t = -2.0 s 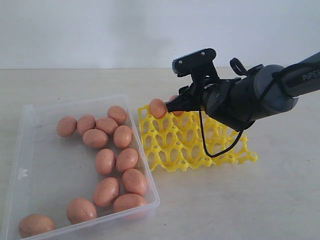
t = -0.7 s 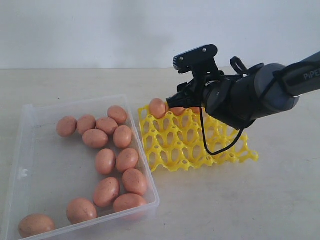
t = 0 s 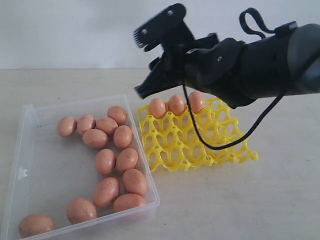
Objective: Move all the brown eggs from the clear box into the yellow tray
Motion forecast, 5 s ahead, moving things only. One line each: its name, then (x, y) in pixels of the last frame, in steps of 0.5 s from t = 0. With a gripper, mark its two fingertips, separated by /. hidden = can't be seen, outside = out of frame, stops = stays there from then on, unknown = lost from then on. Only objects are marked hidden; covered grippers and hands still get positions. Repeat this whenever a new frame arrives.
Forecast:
robot's right gripper: (153, 67)/(168, 55) (50, 103)/(69, 91) (116, 146)/(138, 137) (87, 154)/(113, 147) (79, 158)/(103, 150) (80, 155)/(118, 145) (83, 151)/(106, 145) (94, 149)/(94, 149) (87, 156)/(106, 149) (84, 154)/(109, 146) (93, 163)/(117, 158)

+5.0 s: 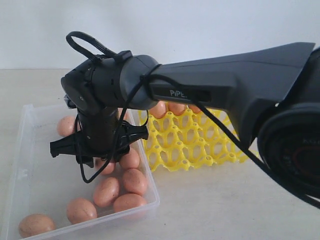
brown egg: (105, 162) (99, 162) (98, 161) hidden hidden (158, 76) (198, 73) (213, 87) (226, 71) (219, 80) (220, 79)
robot's right gripper: (92, 163)/(117, 158) (88, 165)/(112, 160) (86, 165)/(110, 159) (79, 165)/(102, 155) (72, 122)/(97, 109) (122, 98)/(145, 87) (211, 72)/(236, 61) (199, 95)/(222, 85) (215, 76)/(238, 73) (201, 83)/(222, 79) (209, 86)/(230, 83)

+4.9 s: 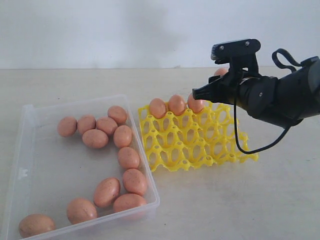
brown egg: (222, 78) (216, 83) (214, 85) (216, 85) (215, 88) (214, 89) (214, 90) hidden (215, 102) stops
robot's right gripper: (210, 85)/(231, 81) (202, 89)/(222, 85) (204, 91)/(224, 86) (207, 90)/(226, 86) (205, 95)/(224, 91) (205, 96)/(224, 91) (204, 97)/(224, 92) (203, 96)/(224, 89) (201, 76)/(223, 69) (149, 105)/(168, 95) (98, 158)/(123, 151)

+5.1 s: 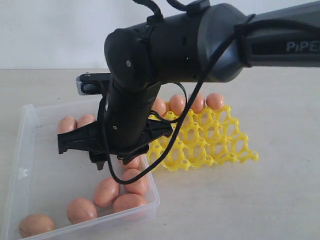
brown egg: (82, 211) (82, 211) (82, 211) (82, 211) (82, 211) (81, 213) (78, 218) (77, 220) (77, 220) stops
robot's right gripper: (97, 165)/(123, 160) (58, 172)/(88, 166) (91, 166)/(119, 165) (89, 171)/(131, 169) (83, 187)/(125, 184) (79, 192)/(118, 191) (78, 192)/(118, 190) (81, 191)/(120, 188) (84, 196)/(122, 190) (86, 194)/(123, 187) (97, 197)/(123, 190)

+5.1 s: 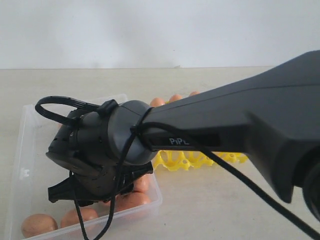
brown egg: (110, 191) hidden hidden (152, 90) hidden hidden (164, 100) (161, 108) (159, 112) (160, 119) (159, 118)
robot's right gripper: (97, 197)/(122, 189) (102, 156)/(126, 143) (105, 102)/(130, 92) (145, 80)/(167, 72) (156, 81)/(177, 73) (156, 84)/(177, 75) (153, 109)/(173, 102) (152, 118)/(171, 111) (147, 116)/(167, 109) (149, 125)/(168, 118) (149, 125)/(168, 119)

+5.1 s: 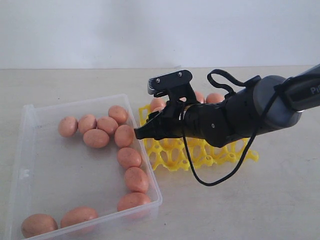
brown egg: (159, 118) (157, 109) (158, 109) (158, 110) (159, 109) (160, 97) (164, 85) (166, 94) (162, 99) (161, 107) (160, 109)
robot's right gripper: (149, 124)/(167, 117) (145, 116)/(164, 110) (145, 118)/(164, 114) (147, 112)/(165, 106) (148, 118)/(167, 113) (139, 98)/(157, 89) (149, 85)/(169, 80) (152, 97)/(171, 94) (148, 102)/(167, 99) (147, 111)/(166, 108) (148, 113)/(167, 109)

